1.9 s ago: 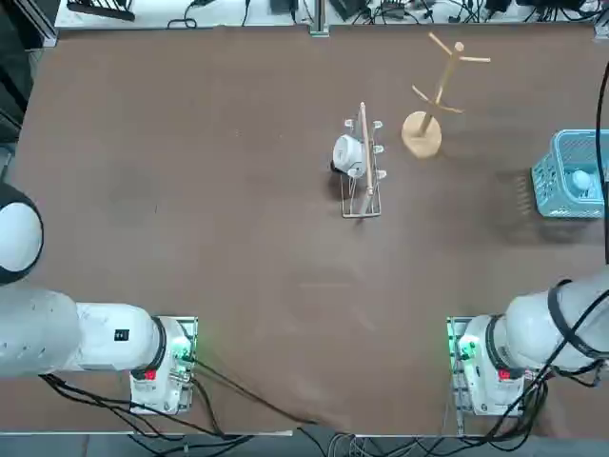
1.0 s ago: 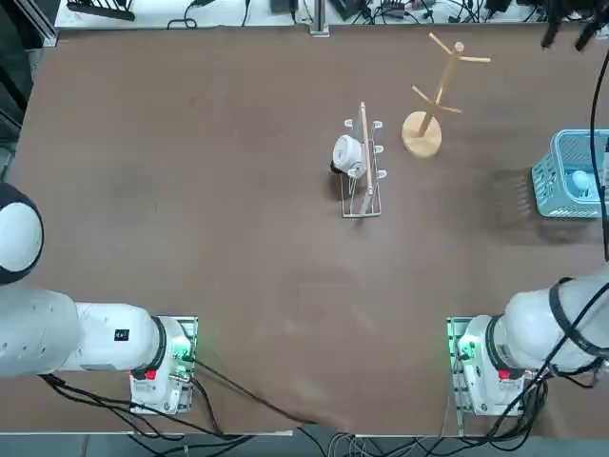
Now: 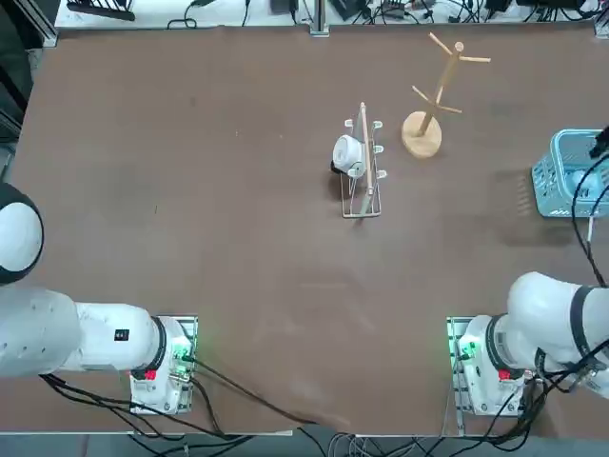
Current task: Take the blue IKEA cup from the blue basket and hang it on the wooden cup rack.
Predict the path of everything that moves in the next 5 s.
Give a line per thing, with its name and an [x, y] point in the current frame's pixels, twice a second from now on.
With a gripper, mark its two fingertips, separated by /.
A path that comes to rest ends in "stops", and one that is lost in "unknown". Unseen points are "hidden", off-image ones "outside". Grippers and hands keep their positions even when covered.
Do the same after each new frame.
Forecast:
light blue cup: [582, 183] [582, 183] [582, 183] [582, 183] [582, 183] [582, 183] [582, 183] [581, 180] [584, 164] [598, 126] [584, 65]
right gripper: [591, 156]/[598, 140] [576, 171]/[581, 158] [573, 178]/[578, 165] [570, 184]/[575, 173] [568, 187]/[573, 176] [568, 187]/[572, 176] [568, 187]/[572, 177] [567, 184]/[571, 174] [578, 163]/[582, 153] [600, 120]/[603, 113] [588, 58]/[591, 51]

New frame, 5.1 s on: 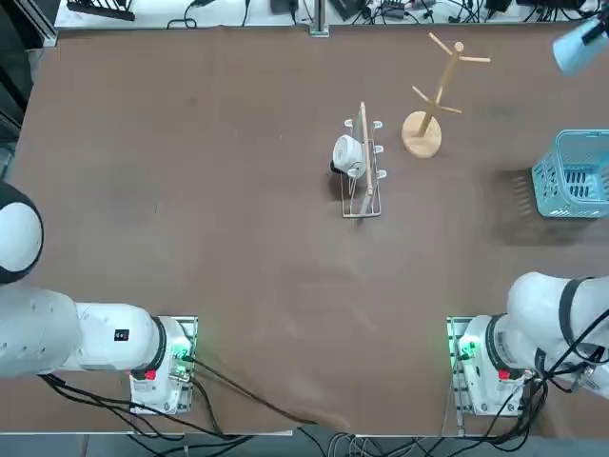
light blue cup: [578, 49] [542, 19] [508, 20] [501, 27] [504, 30] [506, 32] [510, 45] [503, 56] [494, 54] [486, 51] [480, 60]
right gripper: [582, 41]/[585, 34] [550, 11]/[547, 5] [516, 12]/[513, 6] [507, 19]/[504, 13] [509, 22]/[507, 16] [511, 25]/[509, 18] [516, 39]/[514, 32] [508, 51]/[507, 44] [498, 50]/[498, 42] [490, 47]/[491, 40] [491, 40]/[497, 38]

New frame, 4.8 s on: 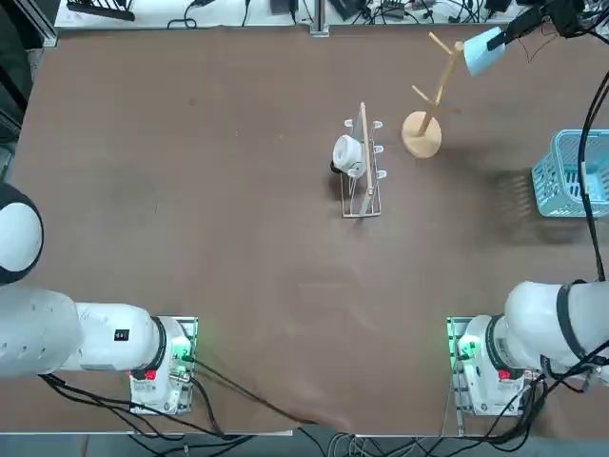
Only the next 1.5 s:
light blue cup: [483, 51] [476, 70] stops
right gripper: [487, 47]/[488, 40] [494, 34]/[505, 35] [514, 29]/[538, 30] [529, 26]/[562, 27]

